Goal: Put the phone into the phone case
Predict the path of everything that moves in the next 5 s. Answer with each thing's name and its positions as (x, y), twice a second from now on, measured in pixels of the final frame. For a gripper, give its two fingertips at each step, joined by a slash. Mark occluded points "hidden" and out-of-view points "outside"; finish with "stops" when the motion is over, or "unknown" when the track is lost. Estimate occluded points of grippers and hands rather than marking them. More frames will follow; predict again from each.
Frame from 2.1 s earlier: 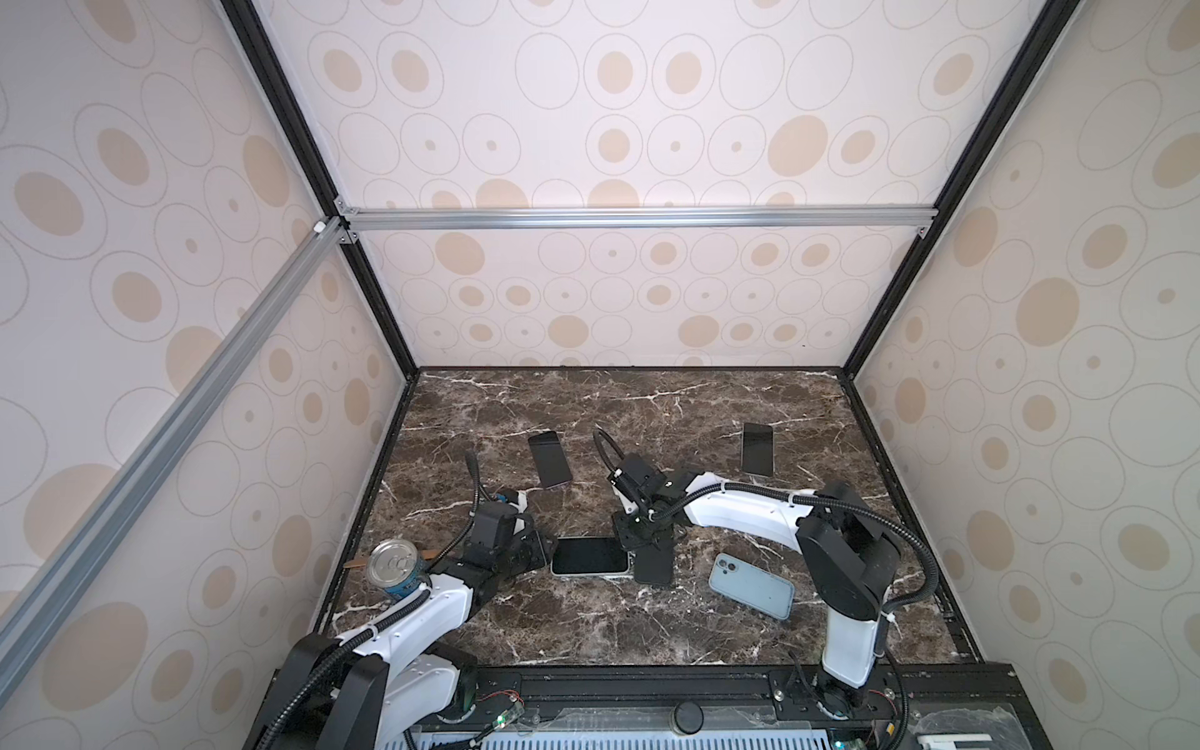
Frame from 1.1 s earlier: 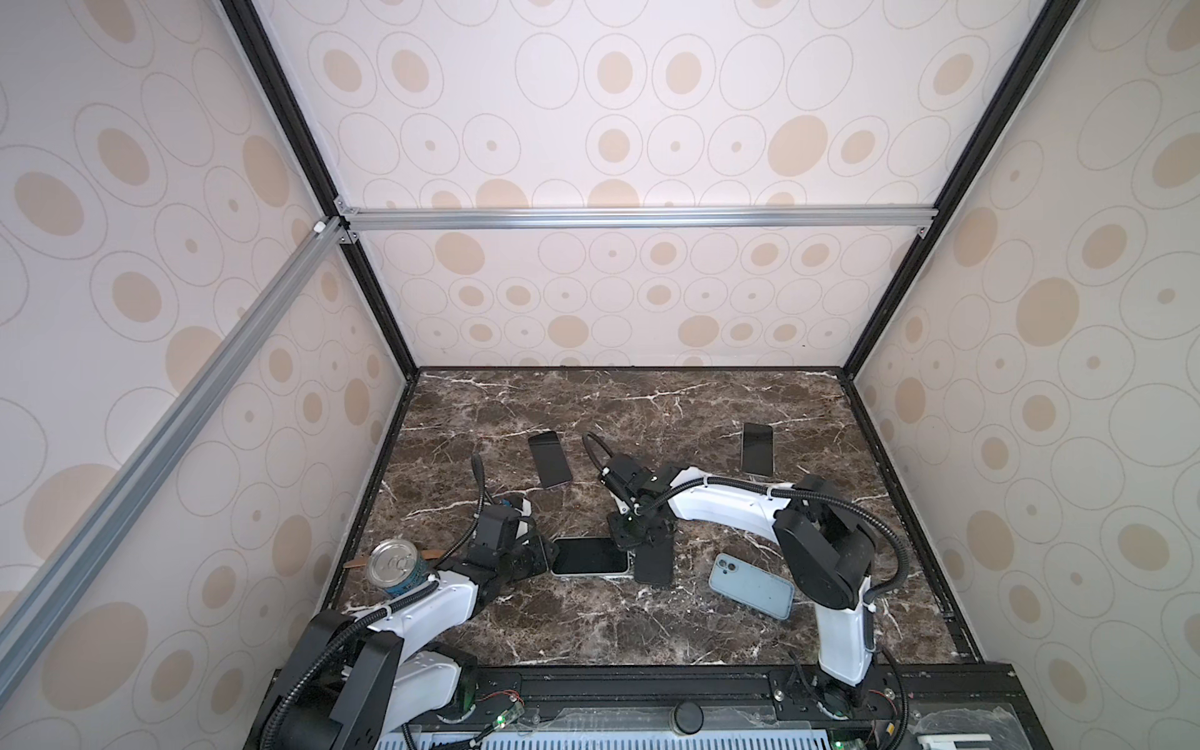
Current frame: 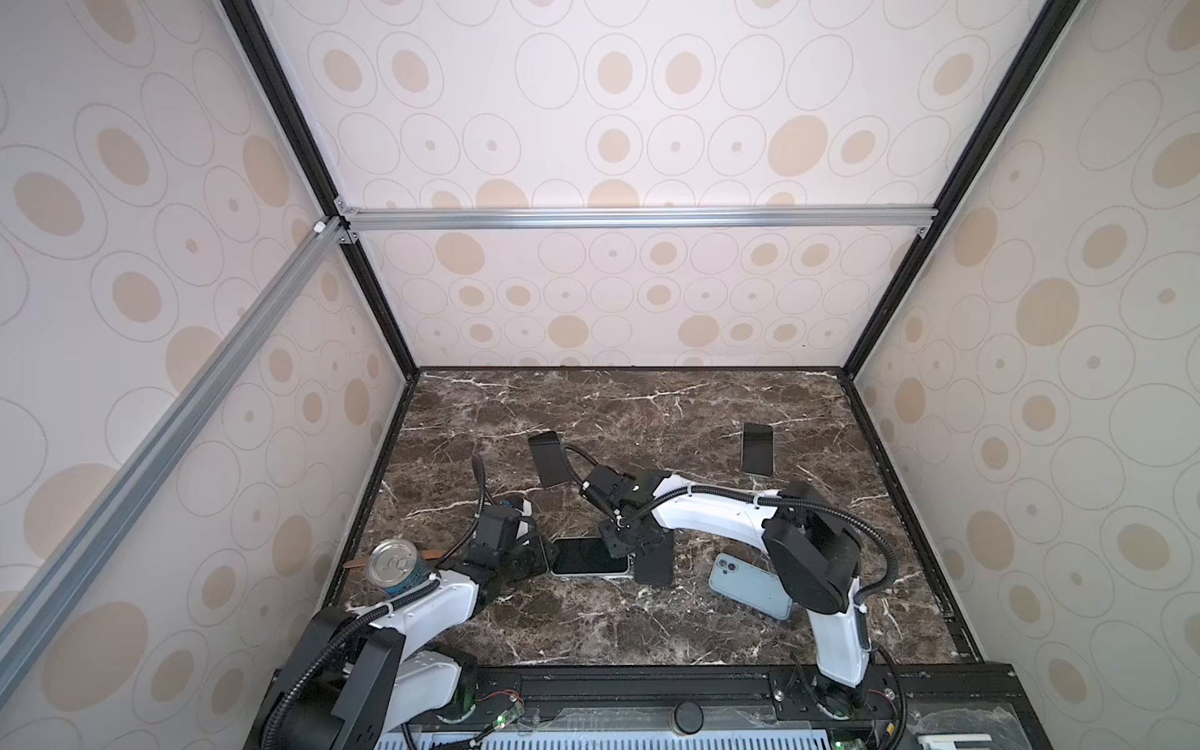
robot's left gripper: (553, 552)/(559, 550) (553, 553)/(559, 550) (553, 553)/(559, 551) (553, 552)/(558, 550) (553, 551)/(558, 549) (548, 507)/(555, 505) (536, 491)/(549, 491) (523, 484)/(547, 488) (493, 480)/(529, 482) stops
robot's right gripper: (620, 547)/(626, 545) (622, 550)/(627, 548) (622, 551)/(627, 549) (614, 550)/(619, 548) (584, 542)/(590, 540) (603, 533)/(611, 526) (597, 518)/(611, 493) (612, 537)/(619, 496) (606, 550)/(609, 505) (594, 576)/(594, 532) (594, 586)/(593, 541)

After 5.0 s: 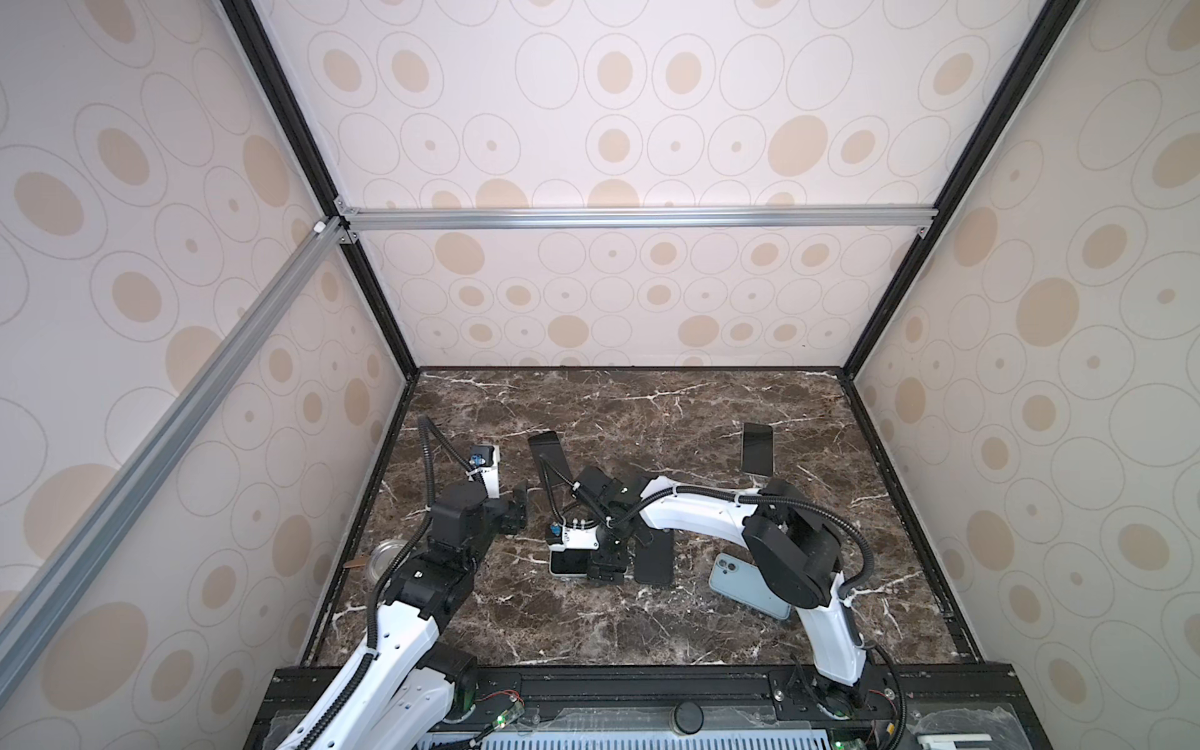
black phone in pale case: (591, 557) (591, 557) (600, 527) (621, 487) (641, 446) stops
robot's left gripper: (488, 481)/(525, 482) (488, 480)/(525, 481) (487, 480)/(524, 481) (487, 480)/(523, 481) (490, 481)/(526, 482) (493, 482)/(529, 484) (496, 483)/(532, 485) (532, 472)/(562, 476) (633, 474)/(660, 487) (676, 489)/(702, 506) (677, 458)/(706, 476)
robot's right gripper: (594, 586)/(593, 541) (593, 575)/(596, 539) (599, 540)/(613, 513) (610, 498)/(634, 481) (629, 453)/(655, 444) (627, 445)/(659, 437) (631, 436)/(669, 427) (675, 433)/(720, 425) (761, 512)/(812, 514) (788, 557)/(837, 567) (749, 554)/(792, 562)

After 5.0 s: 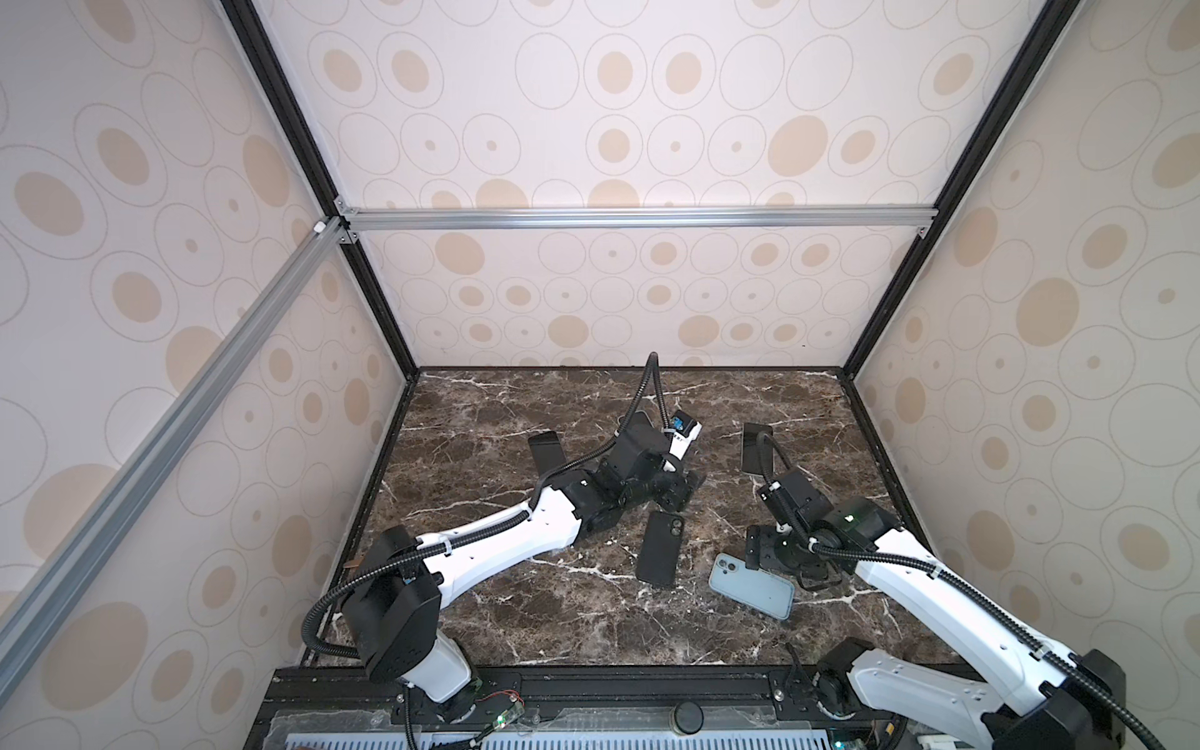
black phone with silver edge: (757, 448) (757, 448) (757, 448) (757, 448) (757, 448) (757, 448) (757, 448) (748, 461) (735, 481) (713, 474) (683, 460)
robot's left gripper: (675, 457)/(703, 476) (664, 463)/(693, 482) (664, 465)/(692, 484) (661, 471)/(689, 490) (659, 475)/(687, 493) (658, 475)/(686, 493) (658, 475)/(686, 493) (656, 473)/(685, 491) (646, 462)/(675, 478) (641, 455)/(670, 467) (635, 436)/(658, 441)
robot's right gripper: (748, 554)/(792, 562) (755, 490)/(801, 503) (740, 449)/(780, 459) (746, 456)/(781, 465) (741, 454)/(775, 461) (741, 455)/(776, 461) (742, 457)/(771, 460) (737, 467)/(765, 470) (719, 495)/(747, 495) (710, 484)/(739, 482) (662, 480)/(686, 465)

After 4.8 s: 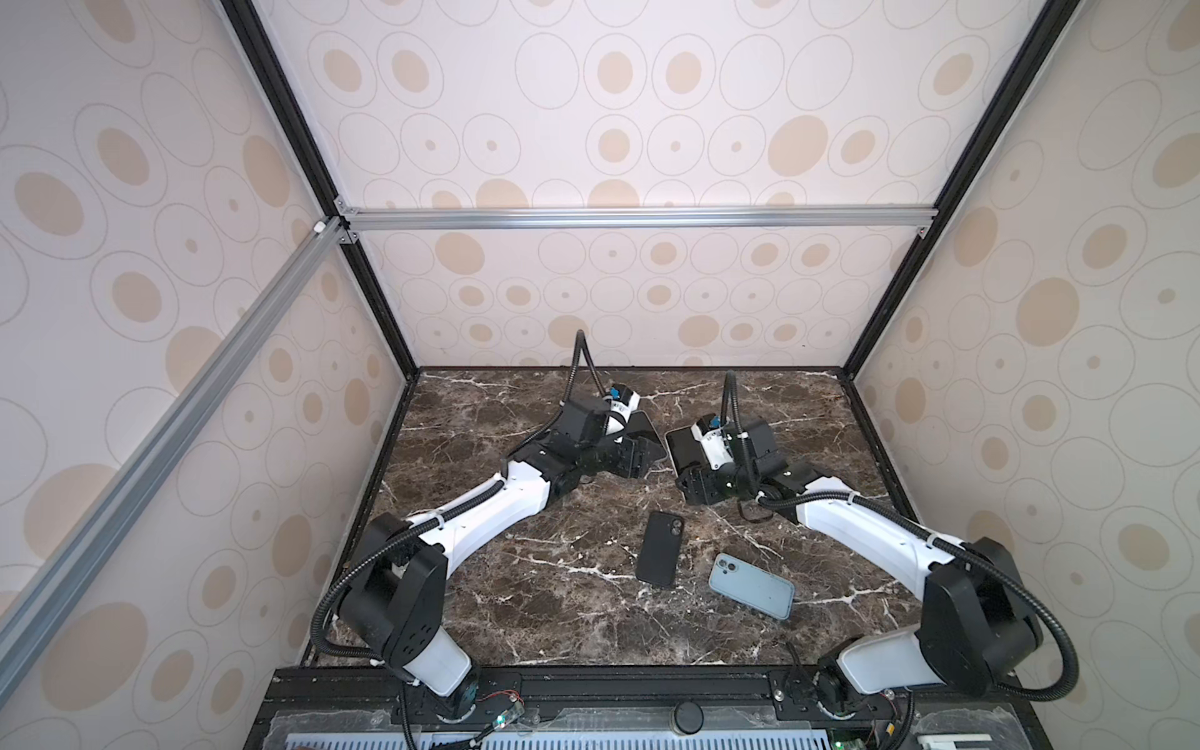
black phone with silver edge: (690, 461) (674, 458) (663, 453) (650, 440) (636, 426) (621, 415) (606, 404) (594, 402) (584, 405) (578, 407) (651, 430)
robot's left gripper: (633, 442)/(660, 450) (641, 433)/(656, 436) (654, 438)/(655, 438) (637, 432)/(639, 432) (614, 407)/(615, 408) (593, 399)/(594, 399) (568, 391)/(569, 392) (553, 397)/(553, 398) (541, 400)/(541, 402) (532, 402)/(532, 404) (524, 386)/(529, 400)
robot's right gripper: (679, 481)/(705, 471) (659, 477)/(682, 460) (659, 479)/(682, 461) (653, 457)/(682, 436) (650, 438)/(682, 415) (664, 412)/(695, 389) (651, 398)/(666, 381) (637, 400)/(643, 384) (613, 419)/(613, 408) (609, 421)/(608, 419) (624, 419)/(624, 418)

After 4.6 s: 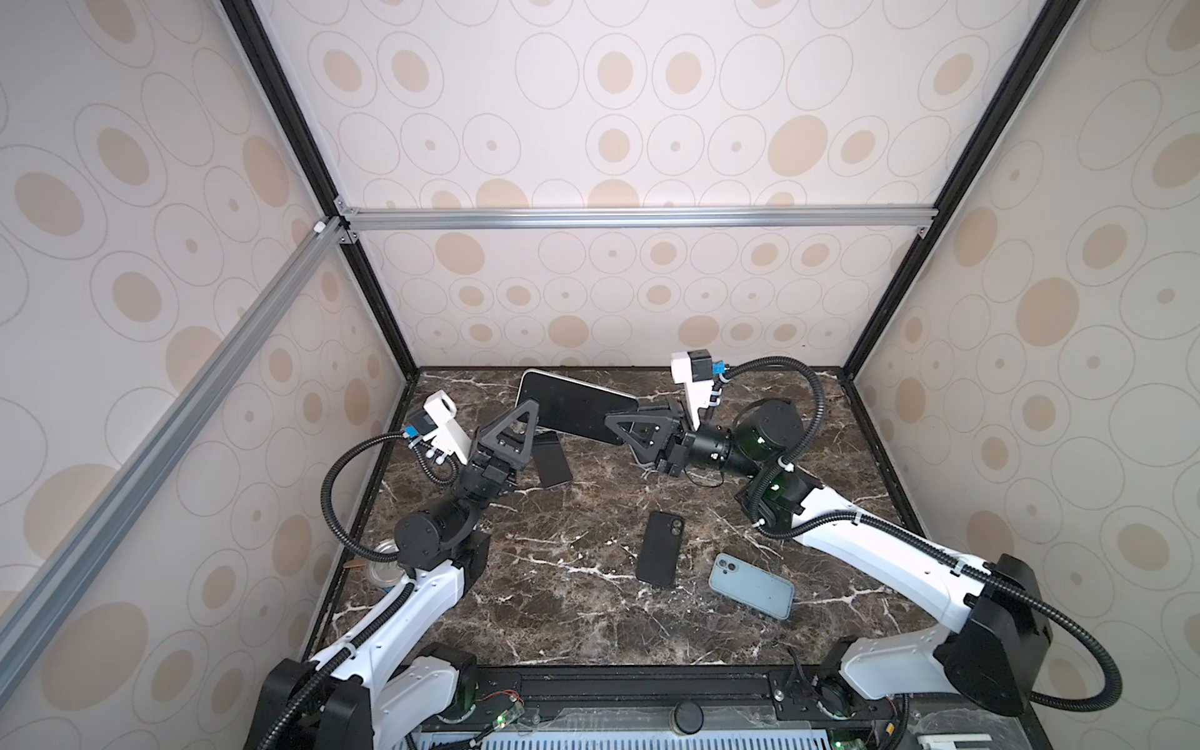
black phone with silver edge: (578, 407) (670, 436) (762, 465) (828, 503) (855, 557) (831, 577) (797, 585) (774, 589) (777, 590) (779, 587) (772, 575)
robot's left gripper: (533, 401)/(532, 404) (524, 379)/(534, 388) (597, 428)/(621, 429) (689, 482)/(714, 492) (712, 520)/(734, 530) (715, 535)/(732, 544) (707, 555)/(717, 560) (708, 560)/(722, 566) (714, 556)/(728, 562) (715, 560)/(725, 565) (716, 555)/(716, 555)
robot's right gripper: (609, 421)/(609, 419) (639, 417)/(640, 416) (778, 446)/(780, 446) (847, 526)/(850, 526) (860, 560)/(863, 561) (823, 577)/(826, 577) (788, 588)/(791, 589) (773, 588)/(776, 589) (780, 589)/(782, 590) (785, 589)/(788, 591) (775, 574)/(778, 575)

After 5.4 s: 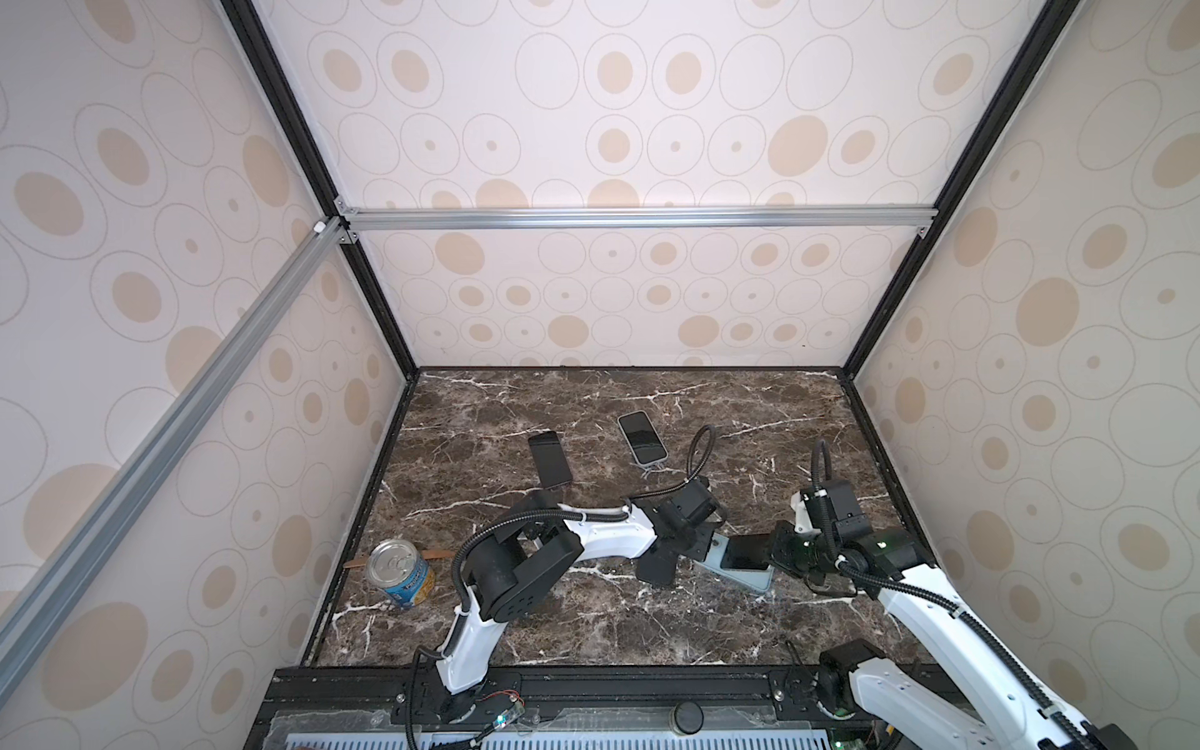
black phone with silver edge: (756, 551) (737, 546) (735, 550) (733, 555) (732, 560) (744, 570) (746, 572) (744, 571) (741, 569) (733, 565) (720, 559)
robot's left gripper: (699, 537)/(699, 538) (699, 538)/(703, 539) (694, 542)/(701, 543) (695, 537)/(702, 538) (696, 543)/(703, 543) (697, 544)/(704, 544) (700, 548)/(706, 548) (712, 555)/(719, 556) (707, 556)/(713, 557) (694, 556)/(700, 557) (685, 554)/(690, 554)
robot's right gripper: (762, 551)/(764, 552) (751, 546)/(753, 548) (748, 550)/(750, 551) (745, 552)/(749, 556) (748, 568)/(761, 580) (756, 573)/(780, 593) (765, 573)/(793, 594) (773, 591)/(782, 599) (772, 590)/(776, 594) (762, 577)/(767, 581) (751, 568)/(757, 572)

